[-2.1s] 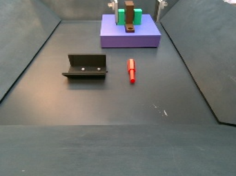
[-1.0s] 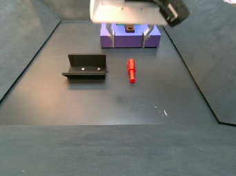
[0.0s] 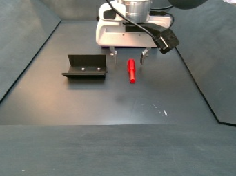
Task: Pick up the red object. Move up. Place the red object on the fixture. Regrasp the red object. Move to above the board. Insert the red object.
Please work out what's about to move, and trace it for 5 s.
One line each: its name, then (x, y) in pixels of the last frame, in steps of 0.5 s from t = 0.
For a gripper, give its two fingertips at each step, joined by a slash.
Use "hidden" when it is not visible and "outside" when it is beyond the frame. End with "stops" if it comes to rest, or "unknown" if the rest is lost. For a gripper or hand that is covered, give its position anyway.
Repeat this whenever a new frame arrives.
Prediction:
red stepped peg: (132, 70) (132, 70) (133, 70) (133, 69) (134, 70) (132, 65) (125, 53) (118, 41) (109, 40) (98, 43) (91, 50)
gripper: (116, 62)/(139, 63) (117, 64)/(140, 65) (124, 64)/(135, 65) (125, 63)/(135, 63) (127, 65)/(138, 65) (128, 56)/(139, 57) (126, 51)/(138, 51) (112, 34)/(124, 35) (102, 27)/(115, 27) (93, 33)/(105, 34) (87, 37)/(99, 38)

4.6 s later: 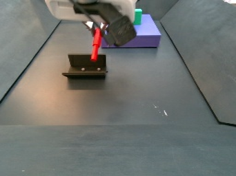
red stepped peg: (96, 44) (90, 51) (85, 56) (82, 58) stops
gripper: (92, 34)/(104, 35) (86, 39)/(97, 40) (79, 45)/(91, 47) (77, 46)/(88, 48) (76, 46)/(88, 48) (61, 40)/(87, 43) (56, 33)/(83, 34) (50, 36)/(79, 37) (50, 35)/(81, 37) (60, 31)/(89, 33) (64, 40)/(93, 43)

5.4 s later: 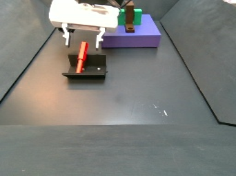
red stepped peg: (82, 57) (82, 57) (82, 57) (82, 57) (82, 57) (82, 57) (84, 57) (84, 56) (82, 56) (77, 42) (67, 2)
gripper: (68, 46)/(95, 48) (71, 51)/(97, 53) (70, 53)/(96, 55) (70, 52)/(97, 54) (71, 50)/(97, 52) (71, 50)/(97, 52) (78, 51)/(90, 52) (79, 51)/(90, 52) (77, 51)/(89, 52) (71, 38)/(83, 39) outside

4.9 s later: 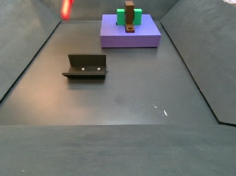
red stepped peg: (67, 2) hidden hidden hidden hidden hidden hidden (128, 5) (129, 9) (130, 12) (130, 15)
gripper: outside outside outside outside outside outside outside outside outside (124, 4)/(134, 5) (126, 6)/(136, 7)

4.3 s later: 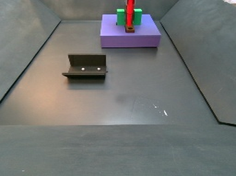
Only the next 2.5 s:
red stepped peg: (130, 11) (130, 14) (131, 17) (131, 19) (130, 22) (129, 23)
gripper: (124, 2)/(134, 3) (125, 6)/(135, 7) (126, 8)/(136, 8) (125, 12)/(135, 12) (125, 16)/(135, 15) (123, 19)/(132, 19)

